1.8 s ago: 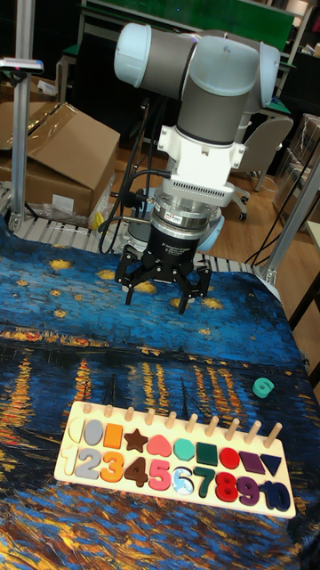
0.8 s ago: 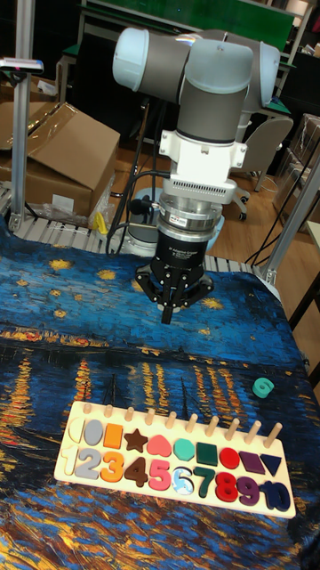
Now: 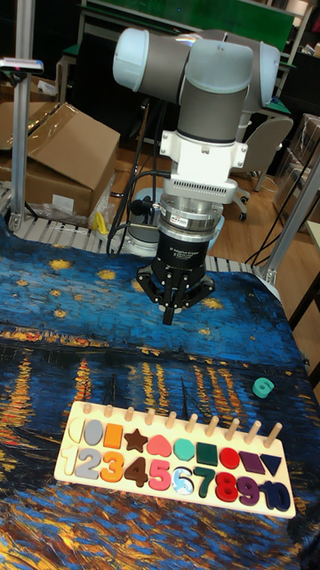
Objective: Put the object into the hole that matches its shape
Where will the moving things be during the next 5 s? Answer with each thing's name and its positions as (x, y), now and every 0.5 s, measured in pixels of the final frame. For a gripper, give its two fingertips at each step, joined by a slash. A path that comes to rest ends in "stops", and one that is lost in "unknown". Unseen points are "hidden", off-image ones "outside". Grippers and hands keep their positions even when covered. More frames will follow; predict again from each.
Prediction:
black two-finger gripper: (165, 323)/(169, 324) (165, 323)/(169, 324) (165, 323)/(169, 324) (165, 323)/(169, 324) (165, 323)/(169, 324) (165, 323)/(169, 324) (165, 323)/(169, 324) (165, 324)/(169, 325) (164, 323)/(169, 324) (160, 322)/(165, 323) (156, 322)/(160, 323)

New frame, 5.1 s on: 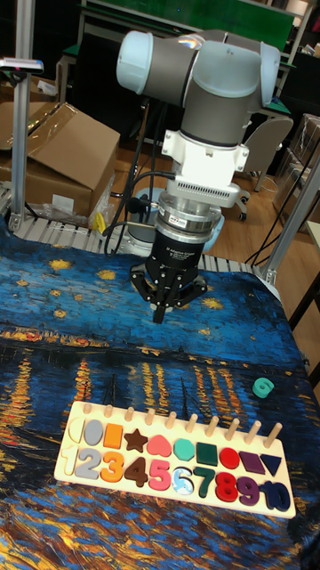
black two-finger gripper: (155, 322)/(159, 323) (154, 322)/(165, 323) (154, 322)/(170, 324) (152, 319)/(178, 322) (151, 315)/(187, 319) (149, 311)/(196, 316) (157, 316)/(195, 320) (170, 325)/(189, 327) (181, 332)/(187, 333) (185, 331)/(199, 332) (190, 331)/(212, 332)

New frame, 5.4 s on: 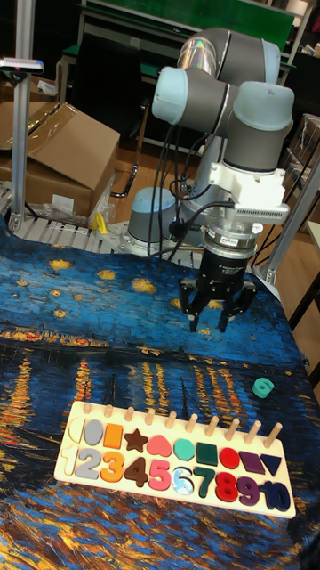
black two-finger gripper: (193, 330)/(222, 331) (213, 340)/(247, 343) (232, 349)/(266, 352) (242, 354)/(275, 356) (252, 359)/(285, 360) (260, 362)/(292, 364) (258, 362)/(290, 363) (256, 361)/(288, 362) (253, 371)/(284, 373) (250, 381)/(281, 383) (248, 388)/(278, 389)

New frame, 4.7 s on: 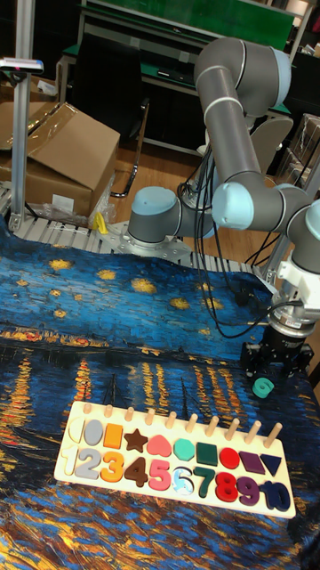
teal number six block: (263, 388) (263, 388) (262, 388) (260, 387) (258, 387) (254, 384) (249, 381) (243, 377) (243, 378) (243, 380) (231, 392)
black two-finger gripper: (249, 385)/(279, 387) (247, 389)/(277, 391) (247, 390)/(272, 391) (246, 390)/(269, 391) (246, 389)/(266, 390) (243, 387)/(262, 386) (238, 383)/(257, 381) (233, 379)/(251, 377) (233, 380)/(251, 378) (233, 382)/(252, 380) (220, 394)/(240, 391)

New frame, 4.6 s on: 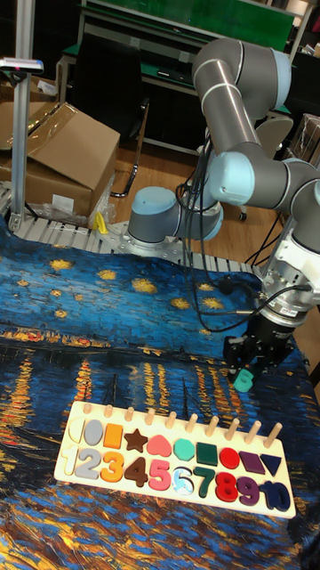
teal number six block: (243, 381) (228, 395) (213, 409) (209, 414) (209, 417) (210, 418) (209, 420) (201, 425) (193, 431) (195, 441) (201, 454)
black two-finger gripper: (233, 383)/(252, 380) (217, 397)/(237, 394) (201, 412)/(221, 407) (198, 417)/(218, 412) (197, 420)/(218, 415) (198, 421)/(219, 417) (197, 423)/(218, 418) (188, 429)/(210, 423) (180, 435)/(202, 427) (182, 445)/(203, 436) (188, 459)/(209, 449)

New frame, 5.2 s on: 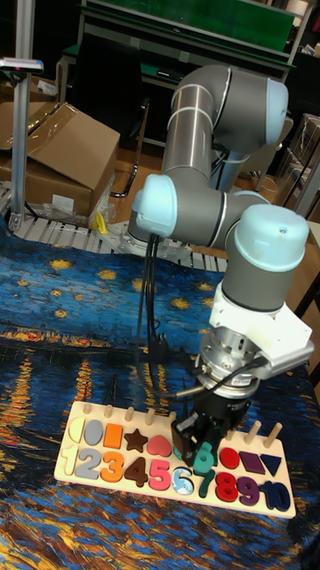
teal number six block: (204, 460) (199, 470) (194, 480) (191, 481) (189, 479) (189, 477) (189, 476) (189, 476) (190, 475) (191, 474) (193, 473)
black two-finger gripper: (191, 465)/(211, 454) (186, 476)/(206, 464) (181, 487)/(202, 474) (179, 487)/(199, 475) (177, 485)/(197, 473) (176, 483)/(196, 471) (177, 483)/(197, 470) (177, 482)/(197, 470) (177, 482)/(197, 469) (179, 481)/(199, 468) (180, 480)/(200, 467)

